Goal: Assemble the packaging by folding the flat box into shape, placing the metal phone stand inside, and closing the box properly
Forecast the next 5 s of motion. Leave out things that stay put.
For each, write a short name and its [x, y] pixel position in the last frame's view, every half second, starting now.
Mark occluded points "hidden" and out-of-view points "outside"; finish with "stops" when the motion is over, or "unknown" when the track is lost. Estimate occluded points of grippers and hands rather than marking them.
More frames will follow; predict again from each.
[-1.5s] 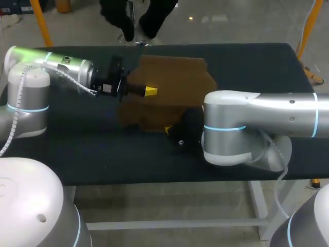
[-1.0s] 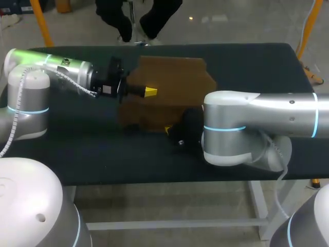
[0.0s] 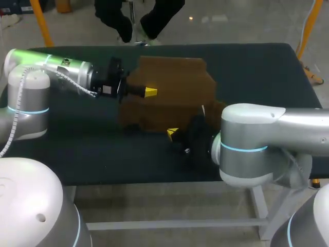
robot's right gripper: [172, 132] [188, 135] [212, 136] [238, 134] [243, 125] [230, 117] [218, 115] [215, 121] [212, 126] [205, 130] [201, 131]

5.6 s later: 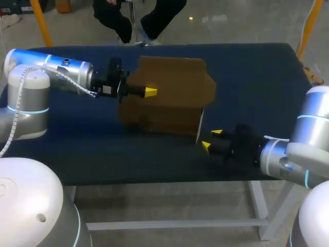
robot's right gripper: [212, 139] [225, 133] [218, 125] [212, 123] [207, 122] [207, 121] [205, 124] [202, 123] [200, 123] stops

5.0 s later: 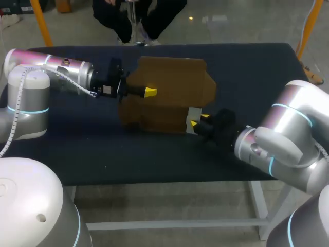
brown cardboard box: [168, 96] [168, 96] [168, 96] [168, 96] [169, 96] [170, 97] [173, 100] [179, 105] [183, 107] [188, 104] [196, 98]
robot's left gripper: [152, 91] [152, 91] [152, 91] [153, 91] [152, 90] [154, 89] [153, 96] [146, 105] [132, 103] [126, 103] [127, 105]
robot's right gripper: [200, 121] [200, 120] [201, 120] [202, 120] [201, 116] [201, 113] [202, 113] [210, 114] [209, 114] [208, 112] [213, 111]

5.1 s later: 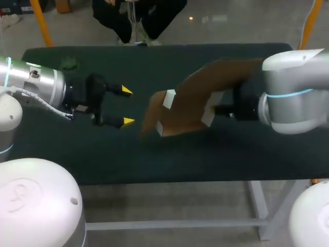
brown cardboard box: [198, 96] [200, 90] [194, 89] [187, 90] [183, 92] [179, 95] [177, 97] [172, 104] [172, 106] [173, 108] [172, 109]
robot's left gripper: [127, 106] [123, 108] [119, 108] [119, 107] [113, 106] stops
robot's right gripper: [215, 110] [218, 108] [219, 113] [217, 114] [217, 116] [217, 123] [216, 124] [213, 129] [212, 129] stops

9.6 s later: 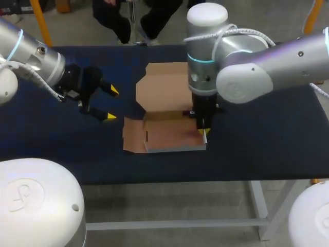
robot's left gripper: [112, 104] [112, 104] [112, 104] [112, 104] [116, 113] [115, 116] [116, 122] [121, 127] [128, 132] [131, 129] [139, 125]

